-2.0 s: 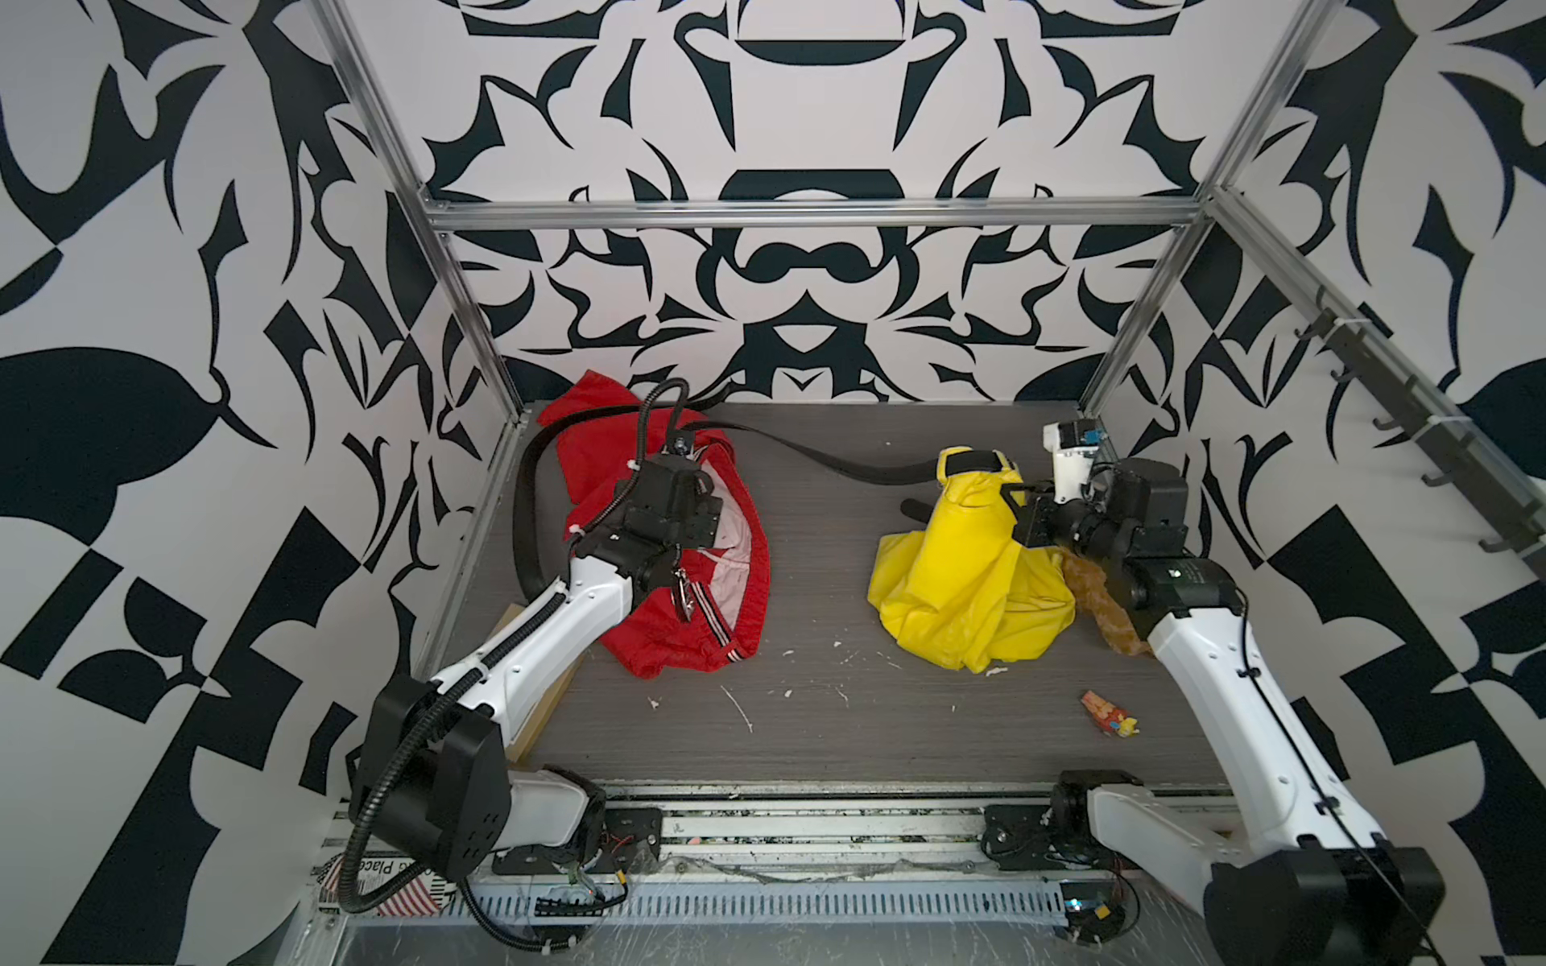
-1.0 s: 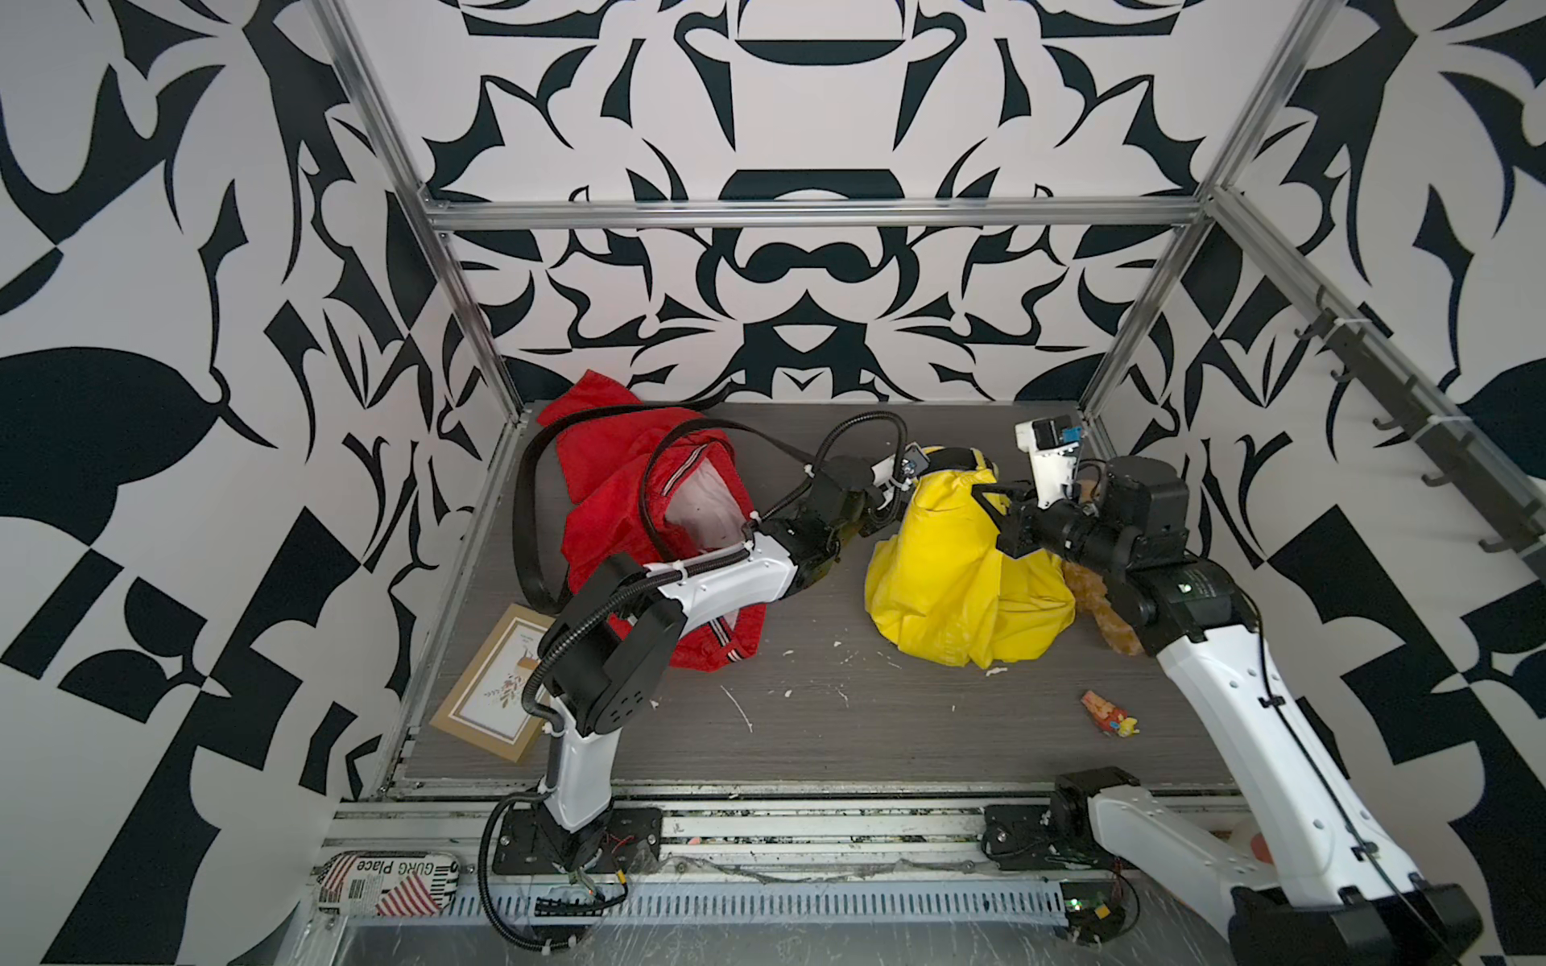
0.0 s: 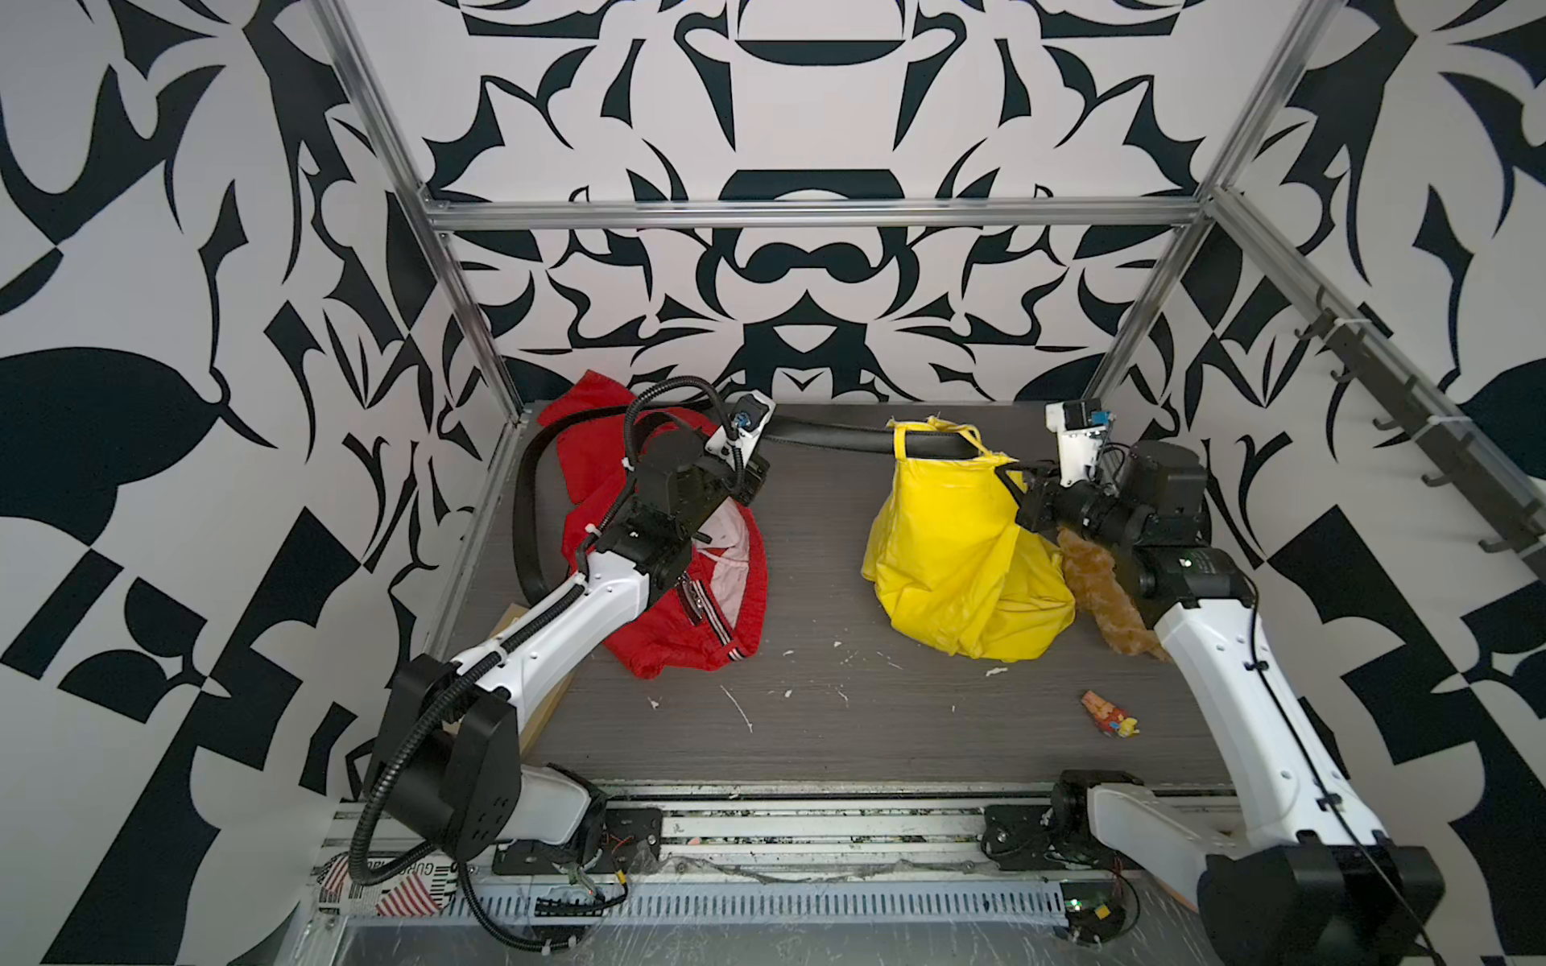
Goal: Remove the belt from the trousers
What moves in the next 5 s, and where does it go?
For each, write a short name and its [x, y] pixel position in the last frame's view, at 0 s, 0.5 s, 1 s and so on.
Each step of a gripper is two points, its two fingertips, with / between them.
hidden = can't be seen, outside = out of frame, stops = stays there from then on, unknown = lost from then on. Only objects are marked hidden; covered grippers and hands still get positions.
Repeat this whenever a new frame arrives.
black belt with silver buckle: [788, 469] [722, 500] [697, 522] [682, 543] [681, 559] [685, 572] [677, 573] stops
yellow trousers: [961, 558] [894, 583] [892, 592] [899, 602] [907, 611] [914, 621] [898, 627] [904, 617] [919, 615] stops
left gripper: [749, 452]/[754, 435] [708, 436]/[715, 421] [681, 489]/[688, 476] [659, 543]/[665, 530] [658, 574]/[663, 562] [675, 592]/[679, 580] [679, 597]/[684, 584] [677, 598]/[682, 586] [664, 584]/[668, 571] [657, 569]/[662, 556] [667, 566]/[671, 554]
right gripper: [995, 469]/[1017, 519] [898, 563]/[879, 598] [843, 552]/[846, 581] [847, 549]/[859, 575] [857, 559]/[868, 585] [829, 572]/[843, 594] [781, 587]/[797, 609] [796, 562]/[811, 585] [871, 538]/[882, 564] [894, 547]/[905, 572] [867, 573]/[881, 595]

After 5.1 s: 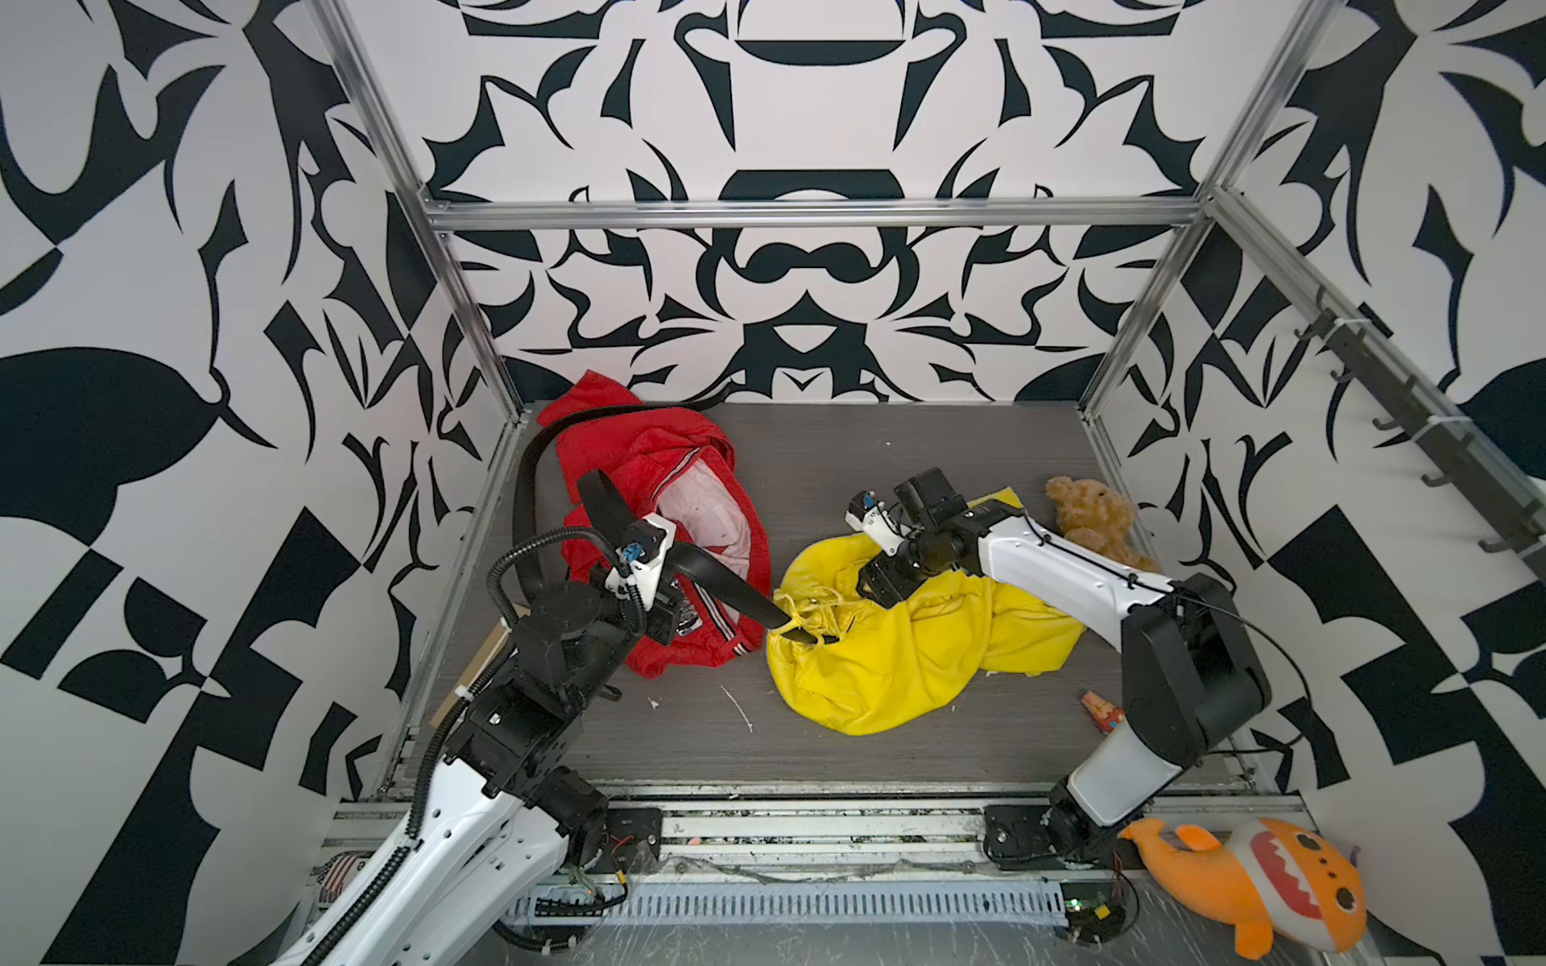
black belt with silver buckle: [674, 563] [682, 557] [691, 552] [696, 544] [698, 533] [706, 530] [707, 527] [703, 522] [676, 490] [626, 478] [783, 413]
yellow trousers: [918, 623] [926, 615] [935, 606] [939, 600] [937, 597] stops
left gripper: [669, 565]/[674, 553] [666, 561]/[671, 549] [664, 558]/[668, 546] [645, 542]/[650, 529] [603, 507]/[608, 495] [635, 481]/[640, 469] [646, 472]/[650, 460] [640, 464]/[645, 452] [580, 432]/[585, 418] [546, 401]/[553, 386] [744, 297]/[752, 281]
right gripper: [860, 580]/[874, 601] [889, 555]/[900, 577] [918, 531]/[927, 553] [935, 515]/[942, 537] [935, 510]/[942, 532] [930, 506]/[940, 530] [880, 549]/[895, 574] [821, 604]/[838, 630] [906, 555]/[916, 587] [947, 551]/[949, 577] [923, 555]/[932, 582]

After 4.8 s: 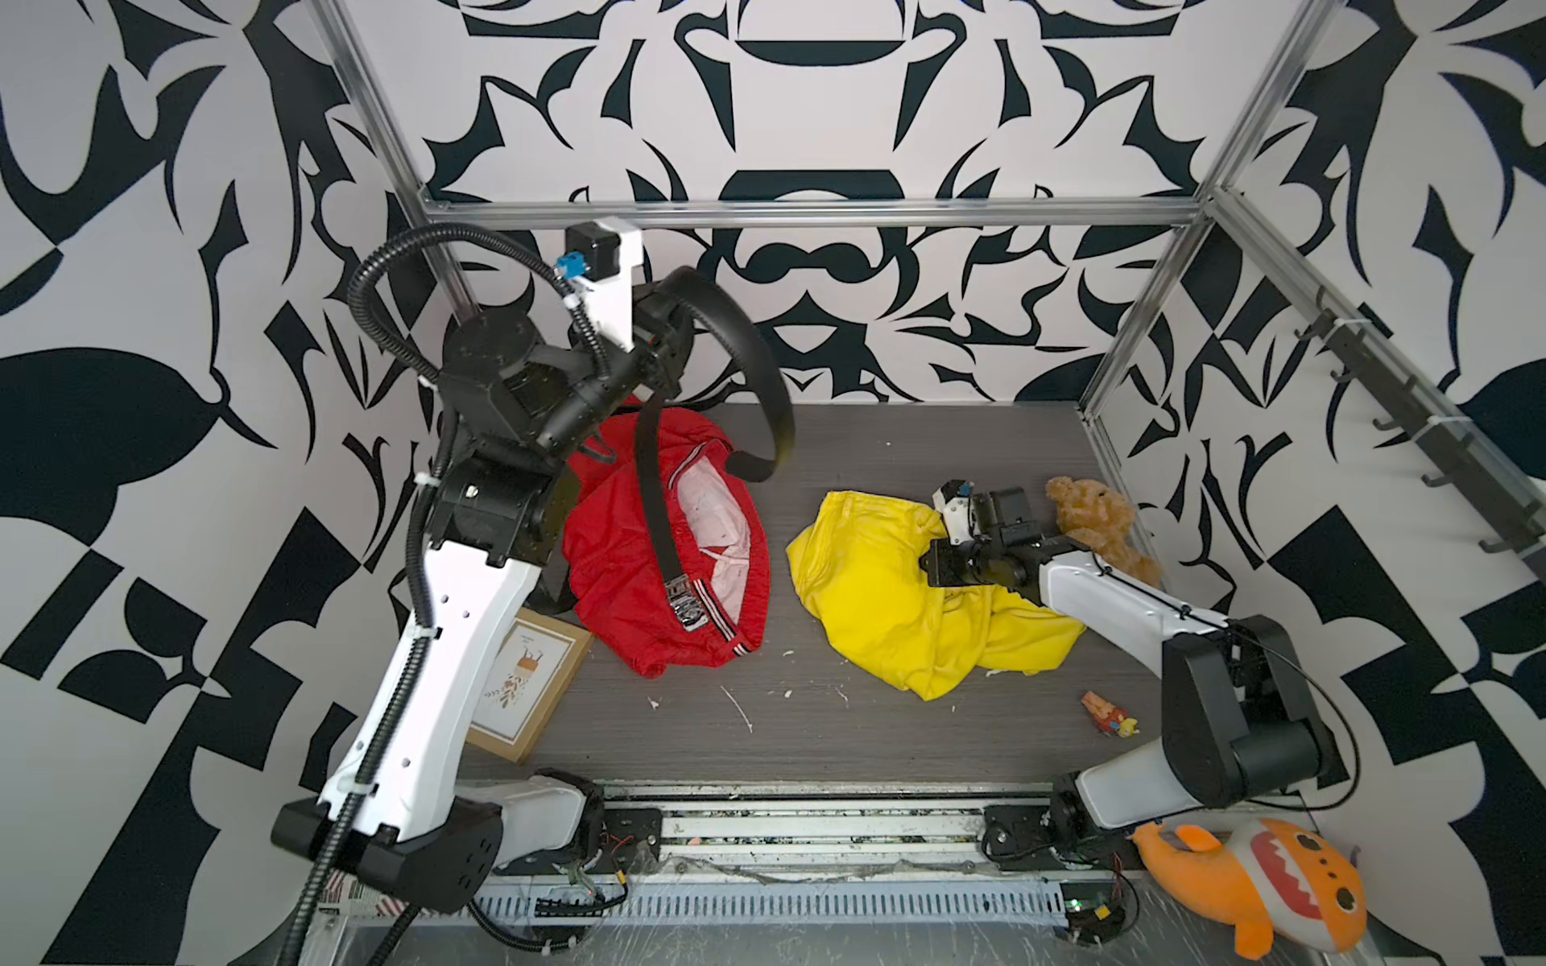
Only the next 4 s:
black belt with silver buckle: [703, 415] [903, 411] [879, 502] [865, 522] [843, 553] [821, 543] stops
left gripper: [657, 312]/[664, 295] [874, 275]/[884, 261] [882, 425]/[891, 415] [867, 471]/[884, 459] [788, 500]/[816, 488] [681, 502]/[703, 500] [652, 567]/[672, 551] [640, 587]/[660, 571] [643, 587]/[664, 572]
right gripper: [923, 555]/[930, 582] [923, 555]/[935, 582] [932, 587]/[942, 616] [947, 572]/[961, 606] [944, 551]/[959, 587] [942, 551]/[952, 584] [946, 568]/[955, 602] stops

